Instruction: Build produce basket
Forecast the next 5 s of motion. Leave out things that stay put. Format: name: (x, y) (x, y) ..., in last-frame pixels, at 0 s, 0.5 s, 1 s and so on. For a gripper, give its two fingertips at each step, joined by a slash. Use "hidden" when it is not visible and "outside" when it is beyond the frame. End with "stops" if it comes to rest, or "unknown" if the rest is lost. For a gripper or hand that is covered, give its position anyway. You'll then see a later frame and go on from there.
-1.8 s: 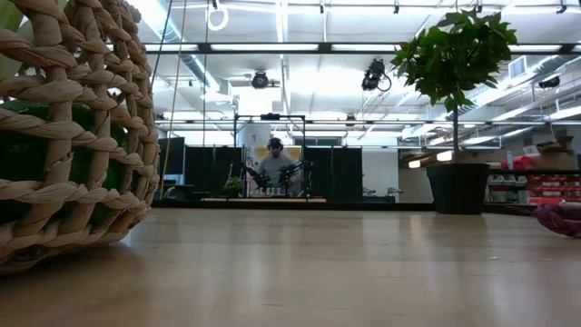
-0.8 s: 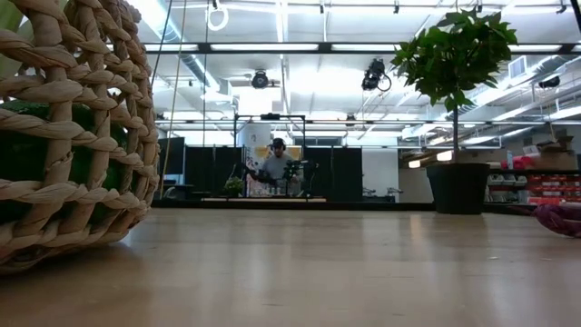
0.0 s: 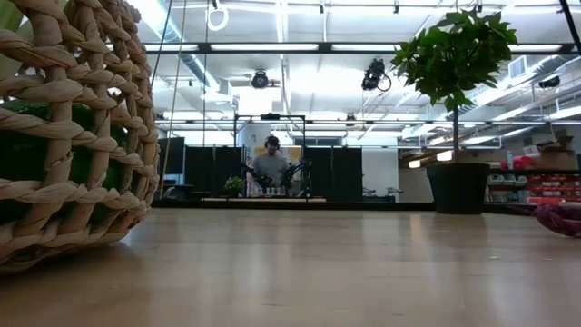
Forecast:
right gripper: outside outside outside outside outside (307, 14)/(306, 3) (365, 30)/(359, 11) (424, 46)/(412, 19) outside outside outside

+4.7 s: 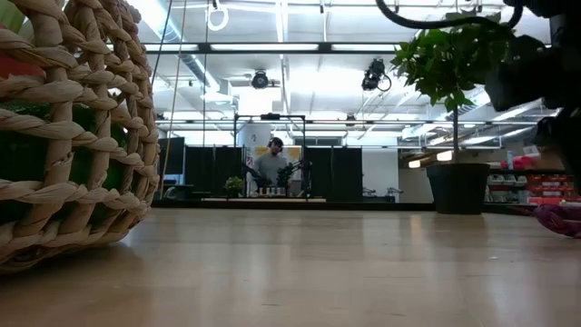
purple leafy vegetable: (561, 220) (561, 220) hidden hidden hidden (546, 236) stops

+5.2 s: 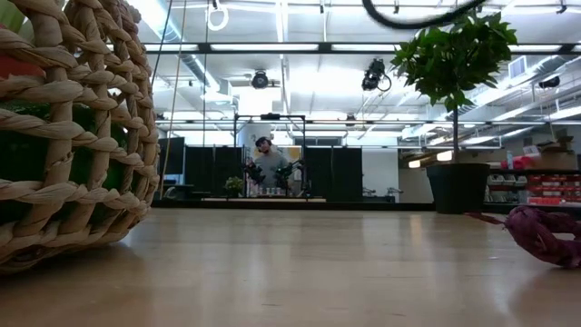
purple leafy vegetable: (546, 236) (548, 239) (544, 204) (510, 45) (474, 9) hidden hidden hidden hidden hidden hidden

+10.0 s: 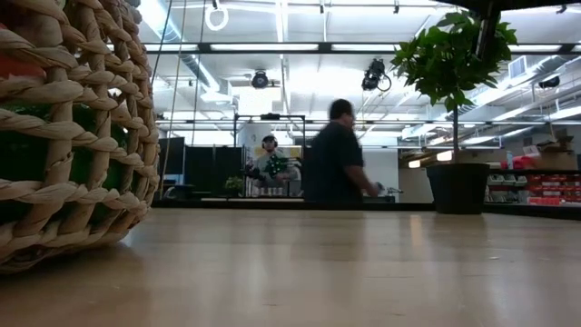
right gripper: outside outside outside (442, 45)/(445, 39) (459, 54)/(462, 48) (468, 56)/(471, 50) stops

